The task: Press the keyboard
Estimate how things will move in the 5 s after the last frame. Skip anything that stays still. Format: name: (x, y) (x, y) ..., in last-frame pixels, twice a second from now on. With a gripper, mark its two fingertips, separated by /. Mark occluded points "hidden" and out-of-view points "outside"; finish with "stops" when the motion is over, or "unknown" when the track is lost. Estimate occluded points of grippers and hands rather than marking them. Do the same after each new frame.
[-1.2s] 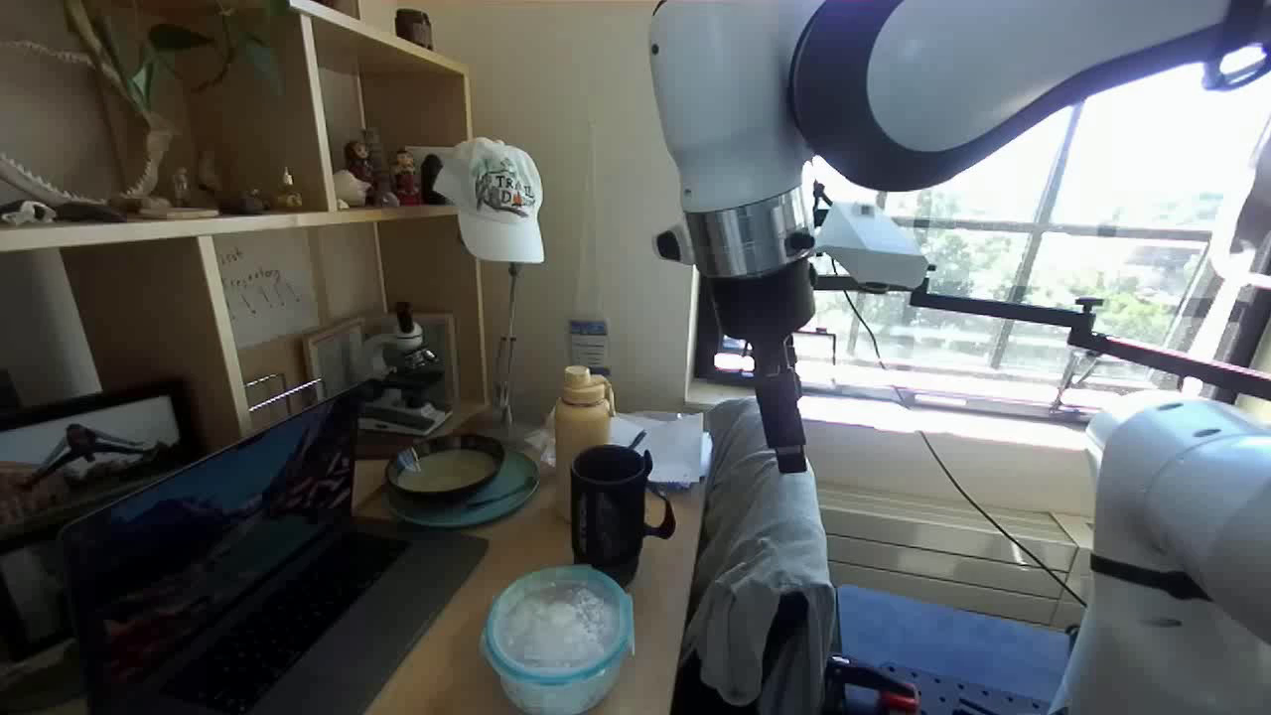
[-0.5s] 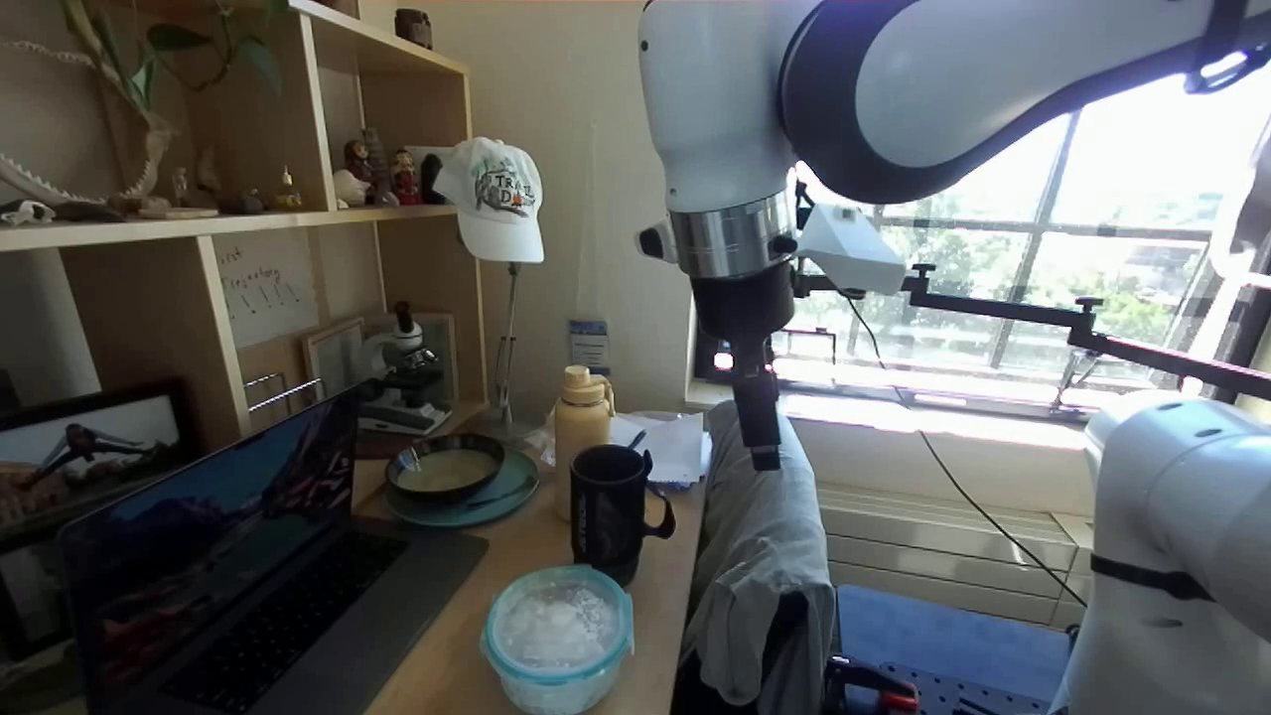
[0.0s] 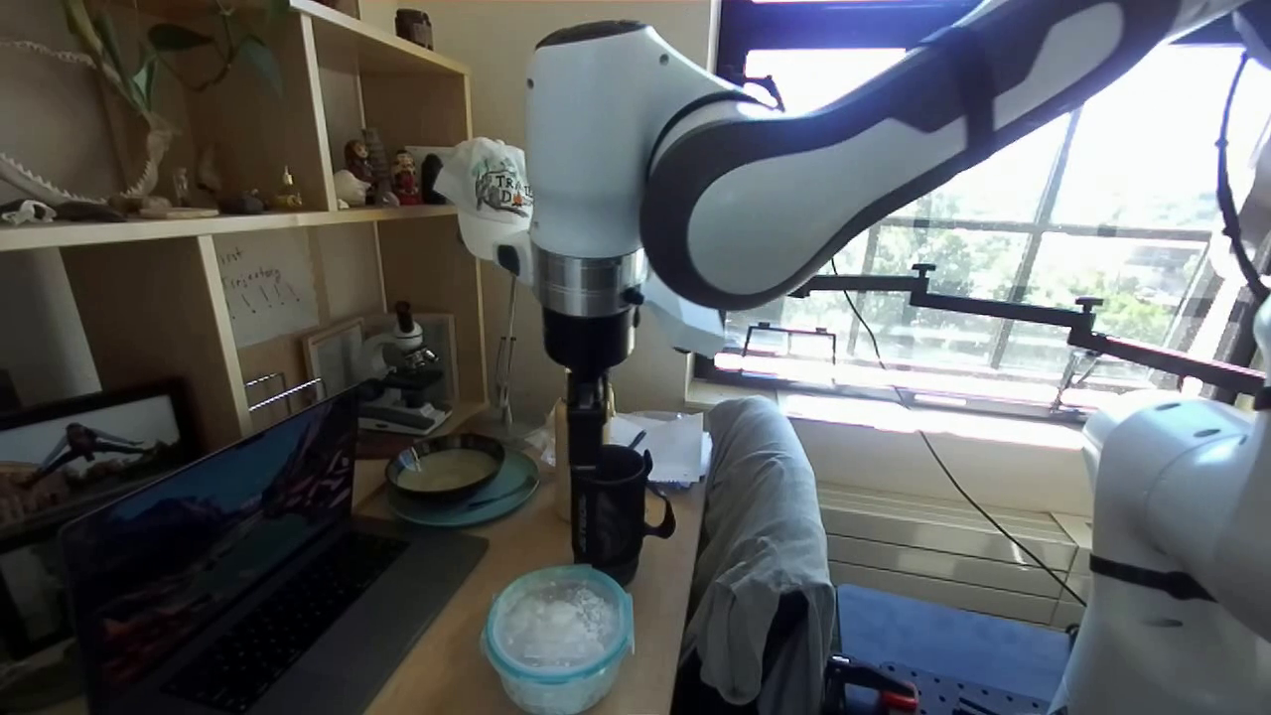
gripper: (588, 412)/(587, 475) (433, 445)/(419, 507) (361, 482)/(342, 545) (356, 482)/(336, 545) (323, 510)/(294, 566) (290, 562)/(274, 585) (281, 589)/(278, 594) (300, 610)/(296, 614) (304, 626)/(301, 631) stops

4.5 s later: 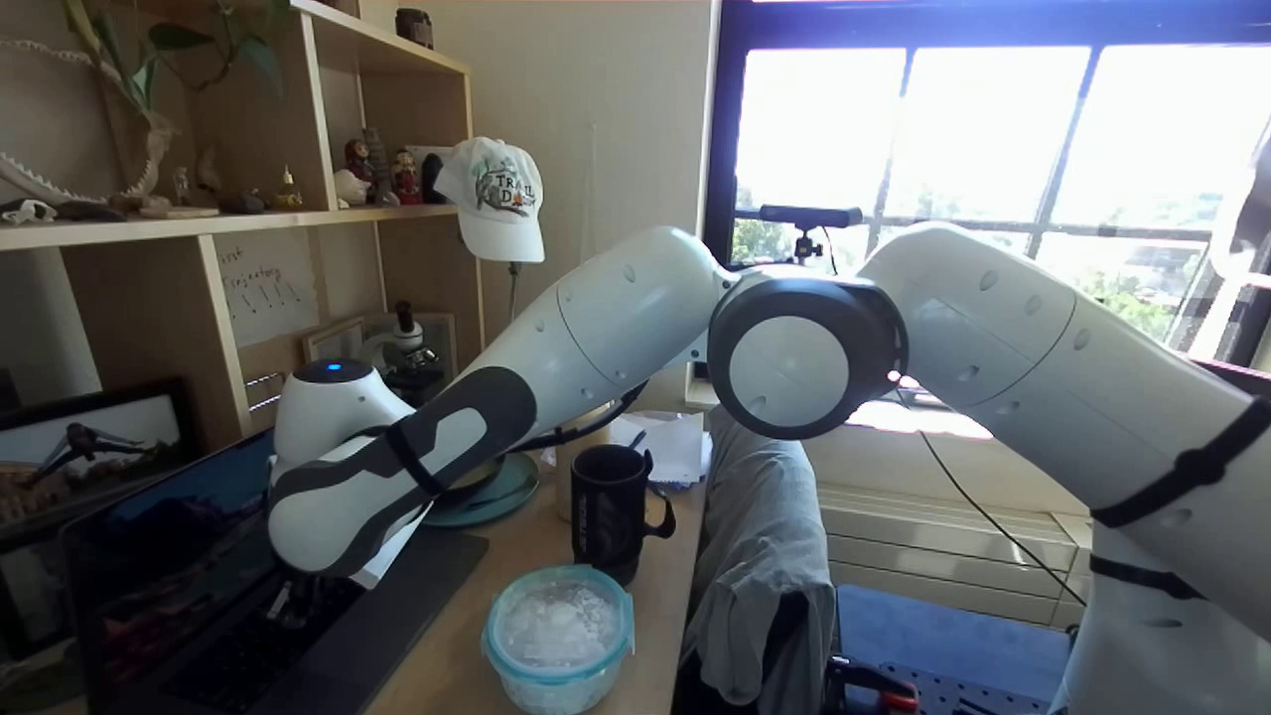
gripper: (304, 627)/(300, 632) (304, 628)/(300, 632) (301, 620)/(297, 625) (291, 605)/(287, 609) (297, 626)/(294, 630) (296, 626)/(293, 631) (292, 602)/(288, 607) (283, 552)/(278, 556) (286, 512)/(281, 516) (316, 480)/(311, 483) (354, 452)/(350, 455)

